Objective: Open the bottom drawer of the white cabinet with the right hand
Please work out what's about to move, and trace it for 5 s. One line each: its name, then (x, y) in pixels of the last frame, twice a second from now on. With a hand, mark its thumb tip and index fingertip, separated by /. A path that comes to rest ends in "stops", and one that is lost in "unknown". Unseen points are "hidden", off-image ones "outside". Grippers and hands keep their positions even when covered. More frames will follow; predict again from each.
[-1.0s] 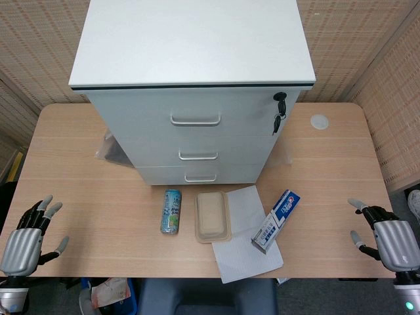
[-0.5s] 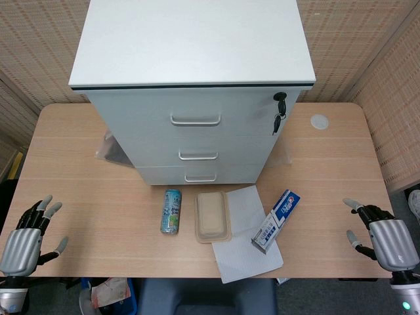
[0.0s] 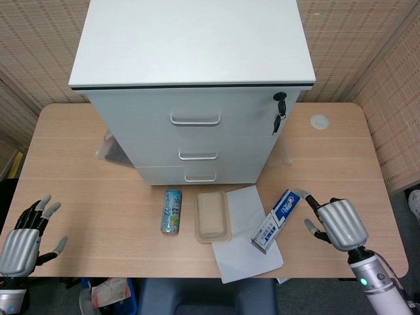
white cabinet drawer: (200, 175) (200, 175) (200, 175) (200, 175) (200, 175) (200, 179) (200, 184) (200, 188) (200, 193) (200, 198) (200, 199)
right robot hand: (306, 220)/(295, 190) (262, 205)/(246, 179) (235, 203)/(218, 177) (228, 201)/(211, 175) (226, 201)/(212, 175) (223, 209)/(208, 184) (219, 220)/(203, 198) (220, 227)/(203, 207) (219, 237)/(201, 218) (218, 247)/(199, 229) (226, 247)/(203, 227)

